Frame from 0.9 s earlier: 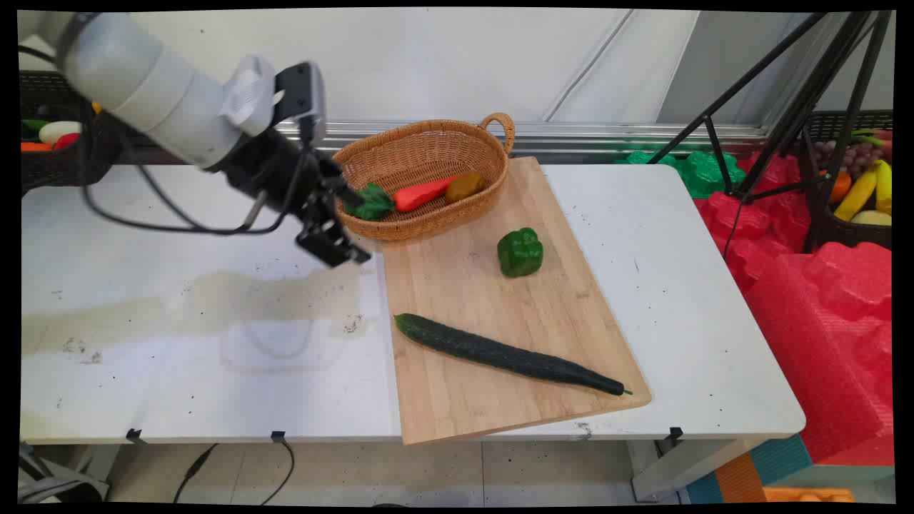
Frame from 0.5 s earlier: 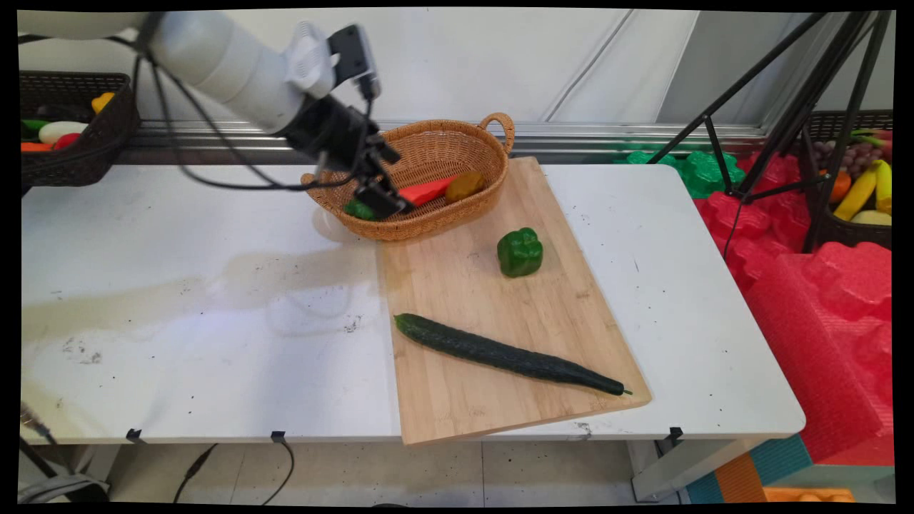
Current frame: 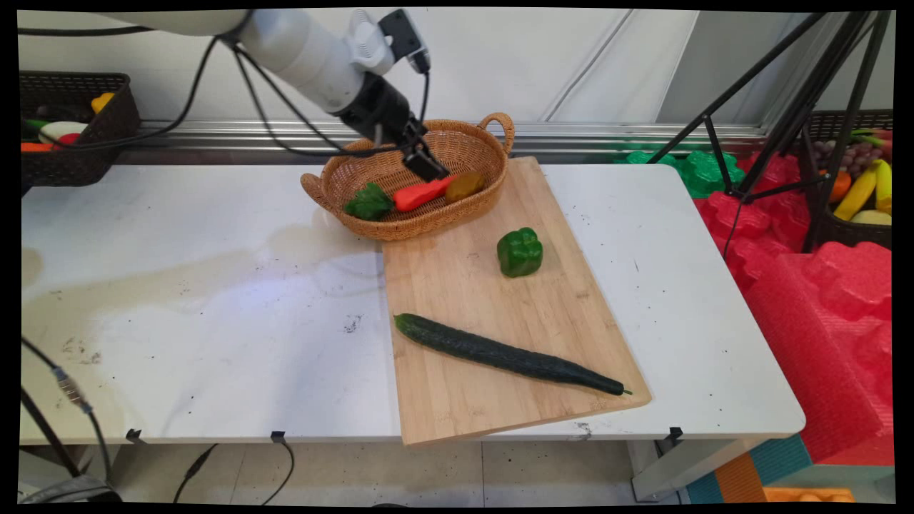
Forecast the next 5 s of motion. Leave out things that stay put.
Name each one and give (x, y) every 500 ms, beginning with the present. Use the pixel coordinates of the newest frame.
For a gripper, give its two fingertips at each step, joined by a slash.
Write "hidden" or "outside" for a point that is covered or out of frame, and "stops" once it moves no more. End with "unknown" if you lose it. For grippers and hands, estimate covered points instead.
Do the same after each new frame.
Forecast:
brown potato: (466, 187) (466, 187) (464, 188) (463, 188) (461, 186) (463, 173) (471, 157) (470, 201) (467, 235) (465, 260) (464, 268)
robot gripper: (444, 176)/(426, 134) (459, 174)/(440, 140) (474, 186)/(455, 154) (480, 191)/(460, 163) (479, 189)/(462, 168) (480, 177)/(465, 158) (489, 163)/(473, 143) (490, 209)/(473, 185) (487, 245)/(473, 220) (484, 271)/(471, 245) (483, 280)/(470, 254)

